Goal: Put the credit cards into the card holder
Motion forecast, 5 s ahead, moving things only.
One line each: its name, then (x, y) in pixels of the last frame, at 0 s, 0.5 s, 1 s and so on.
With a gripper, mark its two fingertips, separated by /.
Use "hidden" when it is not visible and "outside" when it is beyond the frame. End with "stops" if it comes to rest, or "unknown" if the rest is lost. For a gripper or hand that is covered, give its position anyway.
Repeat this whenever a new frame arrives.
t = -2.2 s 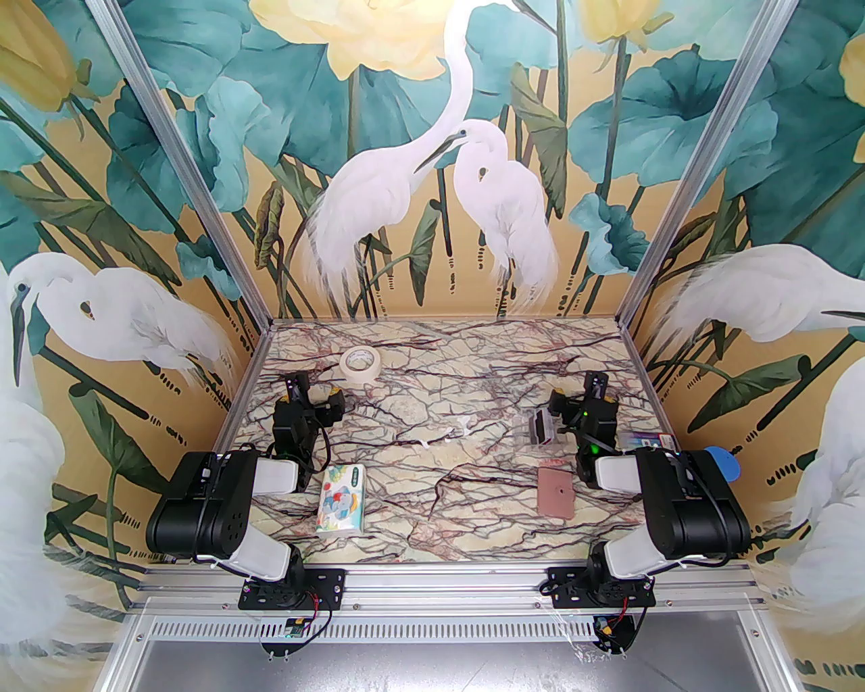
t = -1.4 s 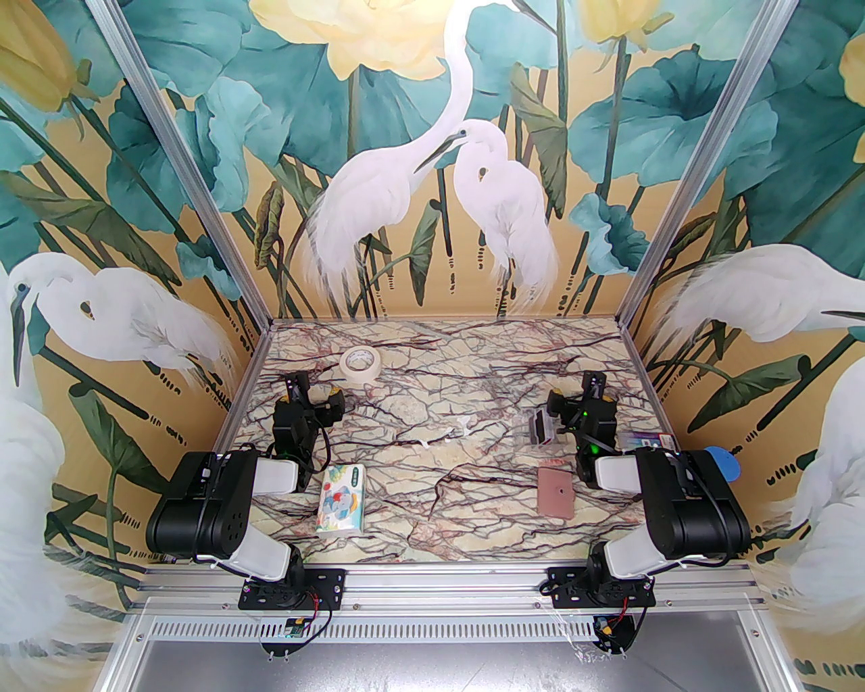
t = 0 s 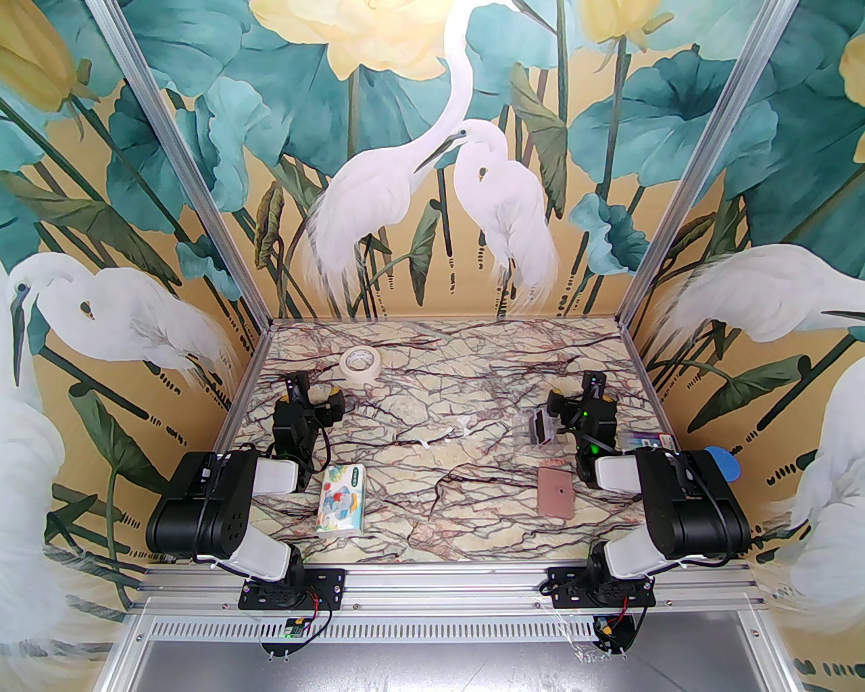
clear plastic box with cards: (539, 426) (539, 426) (539, 426) (539, 426) (539, 426) (539, 426) (539, 426) (536, 422) (528, 411) (519, 400) (516, 397)
left gripper: (337, 391)/(337, 391) (323, 376)/(323, 376) (310, 361)/(310, 361) (326, 381)/(326, 381) (344, 413)/(344, 413) (346, 423)/(346, 423) stops
right gripper: (556, 391)/(556, 391) (564, 382)/(564, 382) (572, 373)/(572, 373) (575, 381)/(575, 381) (566, 403)/(566, 403) (559, 416)/(559, 416) (557, 422)/(557, 422) (555, 421)/(555, 421) (547, 408)/(547, 408) (540, 394)/(540, 394) (542, 382)/(542, 382)

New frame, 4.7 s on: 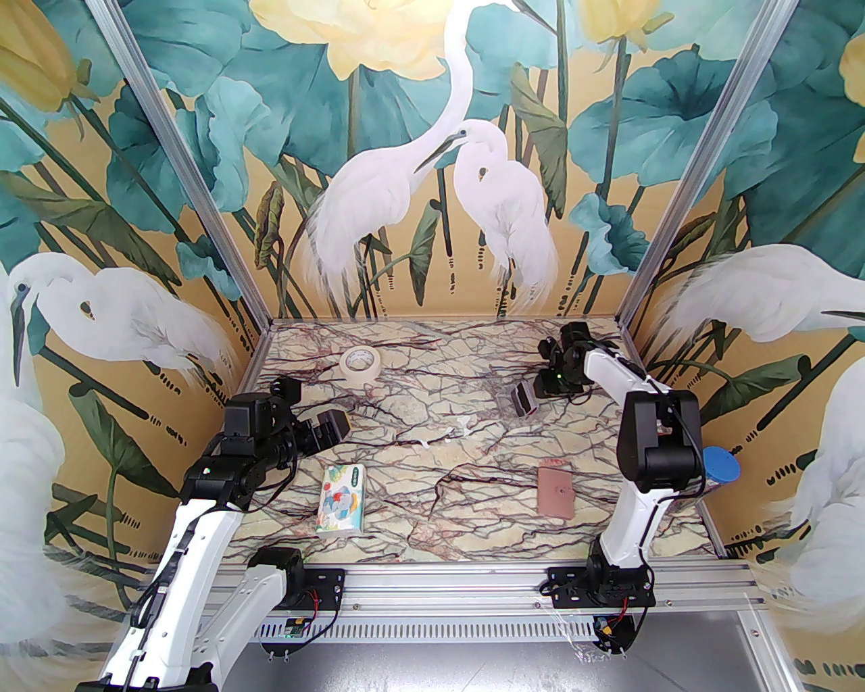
pink card holder: (556, 492) (556, 492) (556, 492) (555, 492) (554, 491) (547, 488) (517, 474) (500, 466) (497, 465) (489, 462) (466, 458)
right gripper: (535, 391)/(535, 391) (546, 377)/(546, 377) (545, 447)/(545, 447) (546, 473)/(546, 473) (544, 481)/(544, 481) (539, 485)/(539, 485) (508, 480)/(508, 480) (492, 466)/(492, 466) (493, 454)/(493, 454) (488, 447)/(488, 447) (464, 443)/(464, 443)

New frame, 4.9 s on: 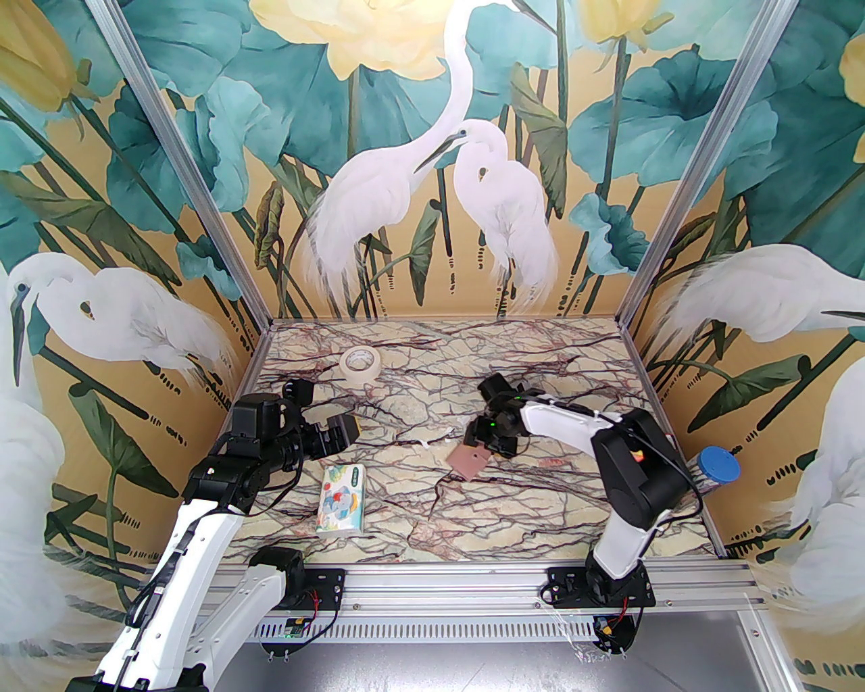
pink card holder: (469, 458) (456, 460) (445, 461) stops
left gripper: (359, 424)/(359, 424) (368, 425)/(368, 425) (395, 434)/(395, 434) (422, 448)/(422, 448) (430, 454)/(430, 454) stops
right gripper: (468, 443)/(468, 443) (452, 440)/(452, 440) (443, 441)/(443, 441) (447, 448)/(447, 448) (443, 451)/(445, 453) (439, 452)/(449, 457) stops

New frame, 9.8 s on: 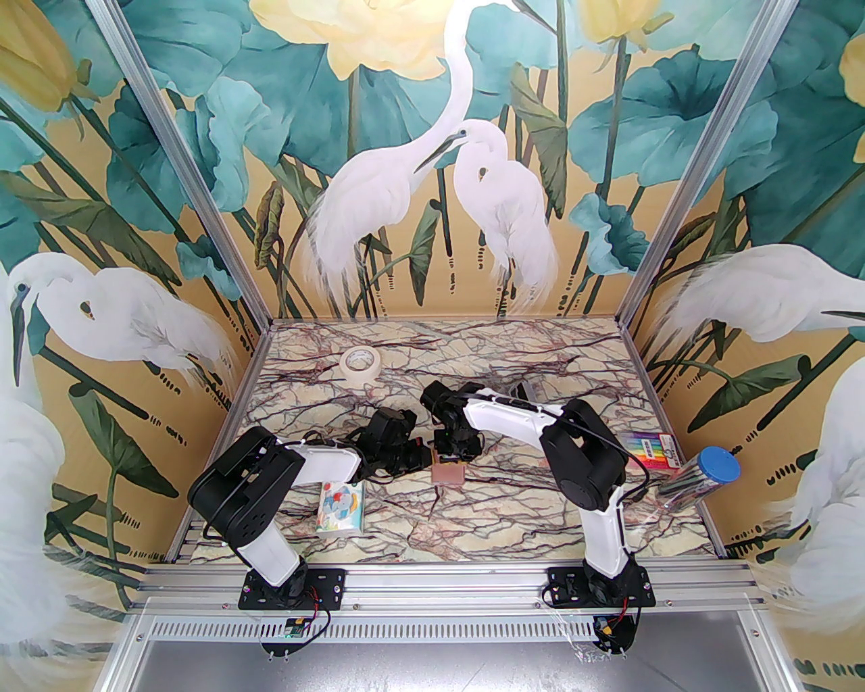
pink card holder: (449, 462) (449, 461) (445, 463) (437, 468) (428, 473) (426, 475) (434, 475) (438, 474) (439, 474) (434, 474) (431, 474)
left gripper: (434, 458)/(434, 458) (434, 458)/(434, 458) (432, 457)/(432, 457) (426, 453)/(426, 453) (420, 450)/(420, 450) (417, 451)/(417, 451) (419, 460)/(419, 460) (424, 470)/(424, 470) stops
right gripper: (441, 460)/(453, 461) (445, 457)/(452, 458) (446, 455)/(449, 456) (442, 454)/(444, 455) (439, 453)/(440, 454) (442, 454)/(442, 454) (457, 459)/(457, 459) (466, 462)/(466, 462) (470, 462)/(470, 462) (472, 424)/(472, 424) (465, 405)/(465, 405)

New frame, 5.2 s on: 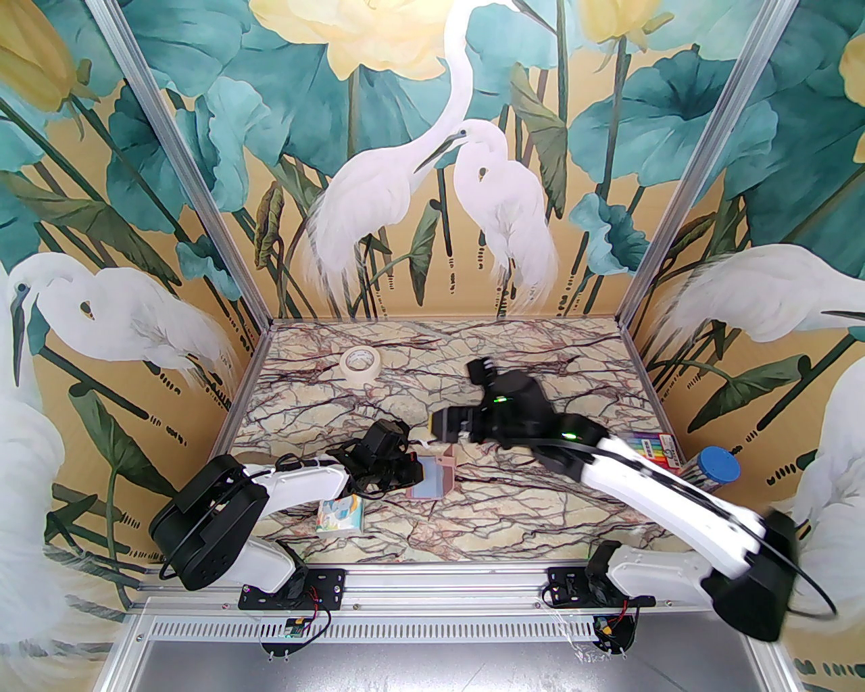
right gripper: (430, 424)/(430, 424) (420, 457)/(420, 457) (431, 470)/(431, 470) (435, 461)/(435, 461) (438, 451)/(438, 451) (448, 439)/(449, 439) (488, 420)/(493, 418) (519, 404)/(527, 401) stops

